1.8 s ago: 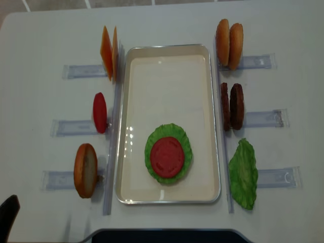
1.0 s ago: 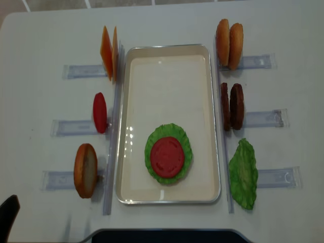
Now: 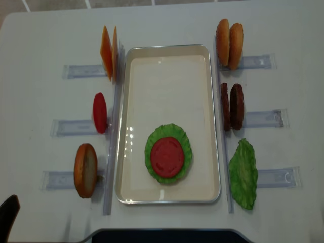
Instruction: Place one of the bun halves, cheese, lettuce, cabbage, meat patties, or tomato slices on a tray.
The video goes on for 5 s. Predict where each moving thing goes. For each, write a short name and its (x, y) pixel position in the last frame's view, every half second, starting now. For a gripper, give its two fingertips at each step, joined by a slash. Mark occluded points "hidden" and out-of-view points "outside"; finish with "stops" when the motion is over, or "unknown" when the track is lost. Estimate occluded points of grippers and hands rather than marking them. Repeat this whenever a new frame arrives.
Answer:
left gripper: (16, 196)/(0, 196) (16, 196)/(0, 196) (16, 196)/(0, 196) (16, 196)/(0, 196) (14, 196)/(0, 196) (11, 195)/(0, 195) (7, 195)/(0, 195) (5, 195)/(0, 195) stops
right gripper: outside outside outside outside (305, 85)/(321, 87) (278, 80)/(302, 82) (235, 88)/(258, 90) (221, 96)/(244, 97) (211, 102)/(234, 102) (210, 105)/(233, 104) (212, 107)/(234, 105)

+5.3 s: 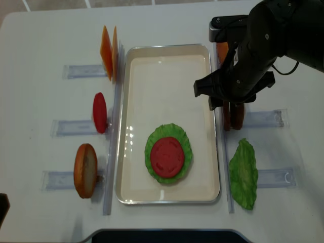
brown meat patty: (225, 106) (225, 106) (225, 106) (225, 106) (225, 106) (225, 106) (225, 106) (227, 106) (229, 106) (229, 100) (218, 95)
right gripper: (212, 109)/(233, 106) (214, 107)/(235, 104) (214, 108)/(235, 105) (214, 108)/(235, 105) (214, 109)/(234, 106) (216, 109)/(235, 107) (219, 110)/(234, 108) (222, 110)/(233, 108) (226, 108)/(232, 107) (225, 100)/(231, 99) (216, 94)/(221, 94)

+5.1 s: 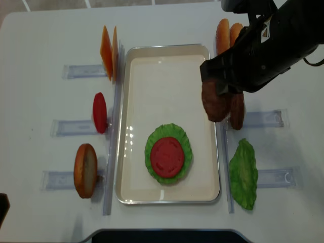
brown meat patty: (216, 95) (183, 122) (168, 120) (165, 137) (163, 147) (163, 152) (163, 154) (164, 155) stops
right gripper: (214, 93)/(219, 93) (183, 121)/(185, 120) (170, 120)/(171, 118) (167, 136)/(167, 134) (165, 146)/(165, 144) (164, 151)/(163, 149) (165, 152)/(162, 149) (168, 152)/(162, 147) (178, 147)/(165, 143) (196, 132)/(182, 126) (242, 120)/(228, 115)

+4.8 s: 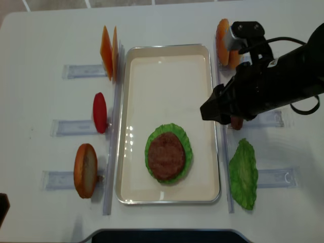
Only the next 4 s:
right gripper: (216, 120)/(202, 114) (279, 120)/(266, 116) (304, 127)/(299, 112) outside outside outside outside outside outside

